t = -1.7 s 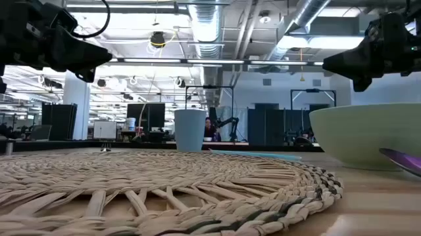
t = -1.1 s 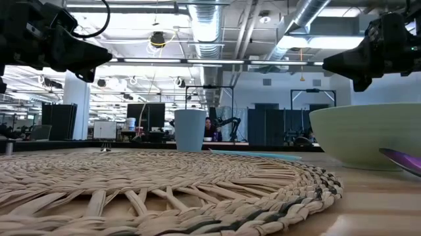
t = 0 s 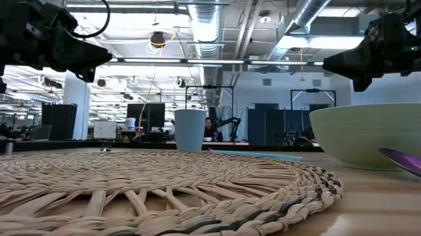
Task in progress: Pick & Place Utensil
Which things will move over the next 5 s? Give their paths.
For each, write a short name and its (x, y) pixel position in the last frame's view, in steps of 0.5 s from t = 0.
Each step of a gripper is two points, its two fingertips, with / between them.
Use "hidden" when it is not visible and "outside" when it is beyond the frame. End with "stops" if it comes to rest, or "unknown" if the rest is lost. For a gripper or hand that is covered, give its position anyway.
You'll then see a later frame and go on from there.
robot's left gripper: (111, 51)/(107, 47) (111, 51)/(107, 47) (111, 51)/(107, 47) (111, 51)/(107, 47) (112, 49)/(108, 45) (113, 43)/(109, 39) (137, 29)/(136, 25) (171, 47)/(170, 44) stops
robot's right gripper: (324, 62)/(323, 65) (324, 62)/(323, 65) (324, 62)/(323, 65) (324, 62)/(323, 65) (324, 62)/(323, 65) (323, 49)/(323, 52) (317, 33)/(314, 41) (300, 11)/(295, 25) (328, 37)/(324, 58) (352, 100)/(350, 113) (346, 119)/(346, 123)

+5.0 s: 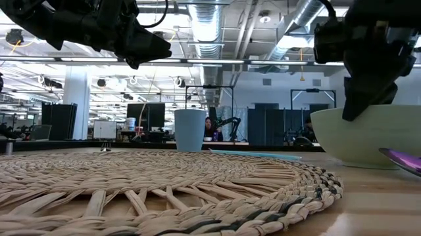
pale green bowl: (374, 135) (289, 85) (205, 49) (139, 73) (129, 102) stops
robot's left gripper: (172, 49)/(171, 42) (172, 49)/(171, 42) (172, 48)/(171, 41) (171, 50)/(170, 43) (171, 50)/(170, 42) (171, 50)/(170, 43) (171, 50)/(170, 43) (171, 50)/(170, 43) (171, 49)/(170, 42) (174, 35)/(173, 27) (174, 36)/(174, 26)
robot's right gripper: (346, 119)/(346, 123) (290, 34)/(290, 35) outside (169, 34)/(168, 35) (178, 26)/(169, 38) outside outside (286, 7)/(284, 13) (345, 31)/(342, 38) outside outside

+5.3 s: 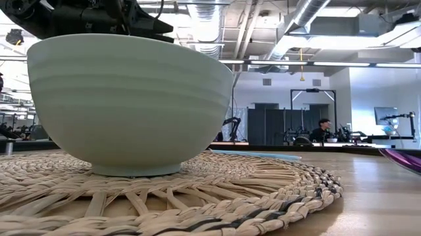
iridescent metal spoon: (405, 161) (405, 161) (404, 162) (402, 162) (403, 162) (402, 162) (398, 164) (369, 133) (306, 49) (207, 11) (188, 38)

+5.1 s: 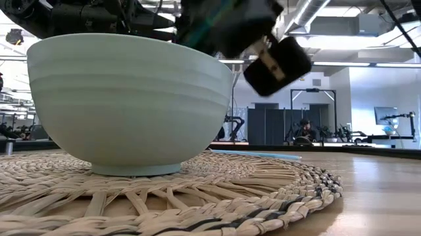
iridescent metal spoon: (189, 45) (199, 52) (214, 64) stops
robot's left gripper: (175, 31)/(174, 20) (175, 30)/(174, 19) (175, 30)/(174, 19) (175, 31)/(174, 20) (176, 39)/(176, 28) (156, 82)/(162, 78) (119, 115)/(127, 114) (108, 139)/(118, 139) (107, 137)/(117, 137) (101, 137)/(113, 137) (90, 144)/(101, 144)
robot's right gripper: (203, 19)/(204, 21) (189, 44)/(197, 53) (182, 46)/(194, 59) (178, 14)/(185, 29) outside/(236, 5) (297, 7)/(293, 14) (293, 38)/(289, 43) (287, 35)/(284, 41) (283, 35)/(280, 40) stops

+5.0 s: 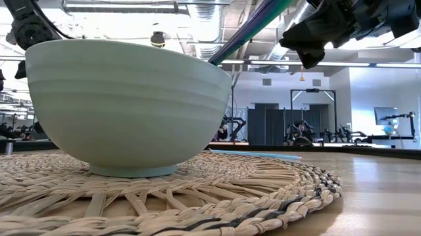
light blue straw: (255, 155) (255, 155) (255, 155) (255, 155) (255, 155) (255, 155) (255, 155) (255, 155) (271, 154) (297, 154) (299, 154)
robot's left gripper: (90, 144)/(101, 144) (99, 143)/(110, 142) (102, 146)/(113, 145) (110, 145)/(114, 145) (115, 146)/(115, 146) (110, 149)/(113, 149) (103, 151)/(105, 151) (108, 147)/(108, 147) (145, 98)/(145, 98) (162, 35)/(163, 34) outside

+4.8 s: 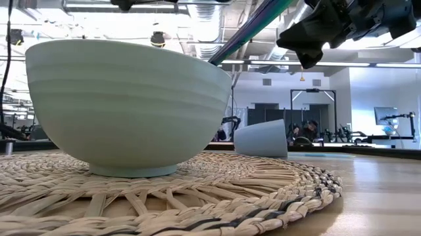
pale green bowl: (128, 105) (128, 105) (143, 105) (148, 113) stops
robot's left gripper: outside outside (83, 59)/(83, 58) (94, 66)/(93, 63) (102, 63)/(101, 57) (160, 3)/outside outside (143, 24)/(144, 23) (134, 47)/(134, 47) stops
robot's right gripper: (280, 36)/(277, 41) (280, 36)/(277, 41) (275, 39)/(272, 44) (274, 39)/(272, 44) (274, 39)/(272, 44) (269, 56)/(269, 60) (283, 100)/(286, 104) (281, 97)/(284, 101) (271, 115)/(275, 118) (266, 126)/(270, 129) (273, 127)/(277, 130)

